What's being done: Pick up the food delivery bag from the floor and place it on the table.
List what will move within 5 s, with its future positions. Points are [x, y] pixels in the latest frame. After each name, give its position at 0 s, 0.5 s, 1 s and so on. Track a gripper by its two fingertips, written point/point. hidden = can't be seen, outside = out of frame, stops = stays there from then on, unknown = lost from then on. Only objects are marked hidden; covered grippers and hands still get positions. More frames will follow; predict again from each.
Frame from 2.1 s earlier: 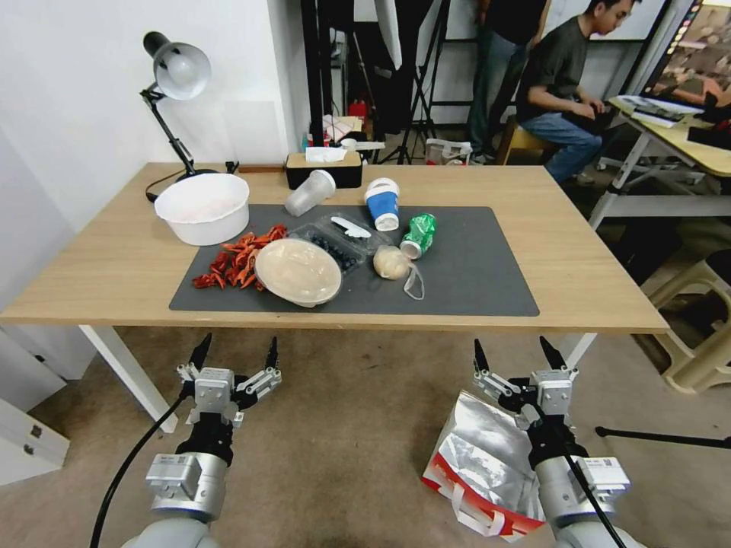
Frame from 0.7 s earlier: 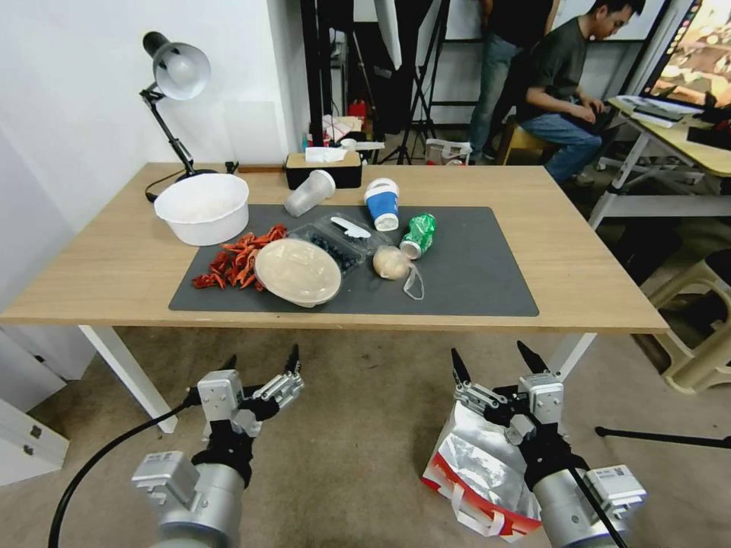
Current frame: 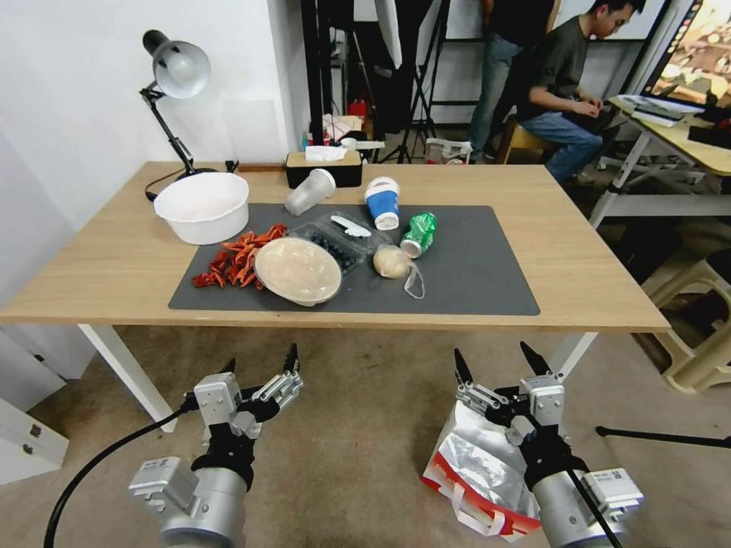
red and white delivery bag: [490, 468] [493, 465] [495, 463] [497, 461] [500, 459] [503, 456] [506, 453] [508, 450] [511, 447] [515, 443] [518, 439]
robot's right gripper: [523, 343]/[459, 350] [524, 344]/[461, 350] [523, 347]/[461, 352] [524, 350]/[462, 355] [526, 356]/[465, 360] [526, 357]/[465, 362] [525, 359]/[465, 364] stops

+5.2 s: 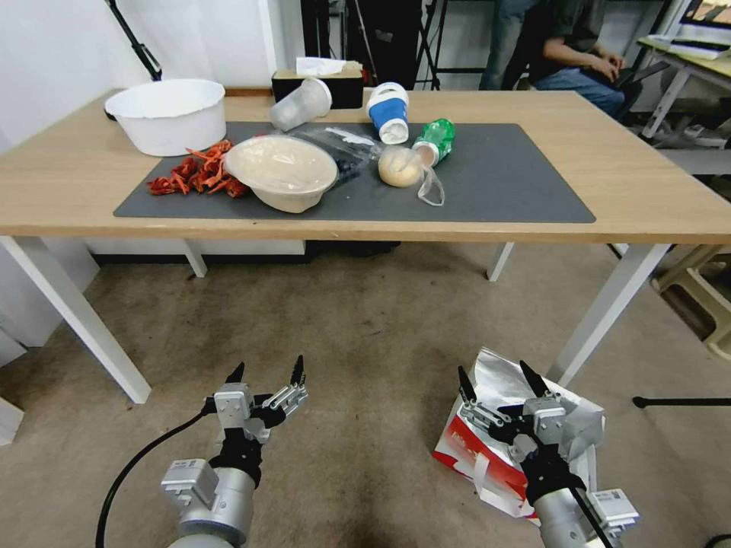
red and white delivery bag: [520, 437] [523, 434] [526, 430] [530, 427] [533, 423] [536, 419] [539, 416] stops
robot's right gripper: [522, 362]/[463, 367] [521, 364]/[462, 369] [521, 365]/[462, 371] [521, 367]/[463, 372] [521, 368]/[463, 373] [520, 370]/[462, 375] [521, 373]/[463, 378] [521, 374]/[463, 380] [536, 344]/[478, 358] [552, 296]/[511, 327] [554, 307]/[530, 344]

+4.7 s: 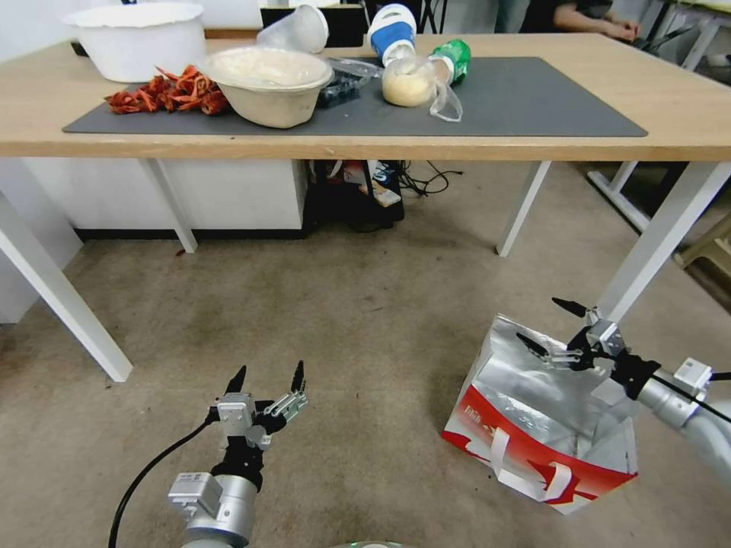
red and white delivery bag: [540, 413] [540, 413] [540, 413] [542, 413] [534, 414] [523, 415] [513, 416] [496, 424] [479, 432] [461, 440] [457, 443]
robot's left gripper: [249, 368]/[303, 363] [251, 371]/[305, 366] [246, 373]/[299, 368] [243, 374]/[296, 368] [244, 374]/[297, 368] [244, 373]/[297, 368] [236, 369]/[289, 361] [227, 363]/[282, 354] stops
robot's right gripper: [554, 301]/[521, 336] [540, 305]/[520, 342] [508, 311]/[498, 349] [501, 322]/[496, 356] [494, 330]/[491, 344] [493, 334]/[492, 335] [478, 324]/[478, 324] [467, 312]/[467, 312] [490, 310]/[490, 310] [486, 323]/[486, 323] [484, 328]/[484, 328]

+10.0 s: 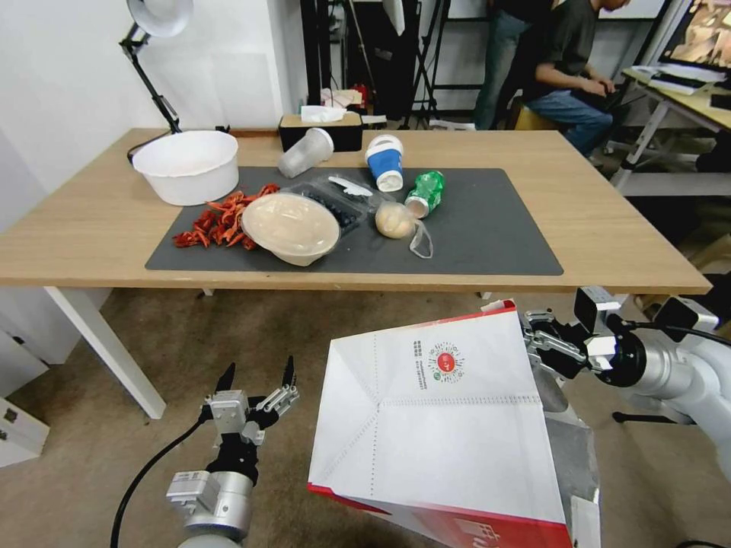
red and white delivery bag: [455, 438] [452, 438] [452, 439] [451, 440] [449, 440] [449, 440] [448, 440] [466, 389] [497, 306] [528, 222] [552, 204]
robot's right gripper: [476, 323]/[476, 323] [474, 324]/[475, 324] [474, 324]/[474, 324] [472, 325]/[472, 325] [471, 325]/[471, 325] [471, 325]/[471, 325] [470, 325]/[471, 326] [472, 319]/[472, 319] [524, 255]/[524, 255] [629, 73]/[629, 73] [692, 26]/[692, 26]

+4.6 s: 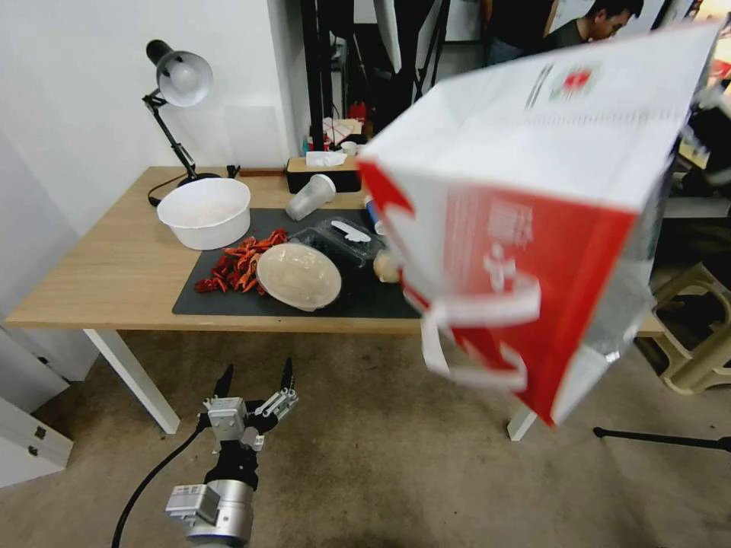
red and white delivery bag: [535, 205] [556, 204] [571, 205] [563, 214] [557, 214] [549, 209] [539, 203] [532, 204] stops
robot's left gripper: [236, 365]/[291, 359] [238, 368]/[293, 362] [240, 370]/[296, 366] [239, 371]/[296, 367] [240, 373]/[296, 369] [242, 373]/[297, 369] [247, 377]/[301, 374] [246, 375]/[300, 371] [238, 368]/[293, 364] [242, 361]/[298, 360] [247, 363]/[303, 363]
robot's right gripper: [653, 38]/[653, 38] [694, 42]/[694, 41] [662, 100]/[662, 100] [655, 121]/[655, 121] [650, 129]/[650, 129] [648, 130]/[646, 121] [658, 128]/[643, 100] [640, 140]/[612, 113] [618, 178]/[557, 186] [605, 317]/[544, 316] [592, 368]/[533, 364]

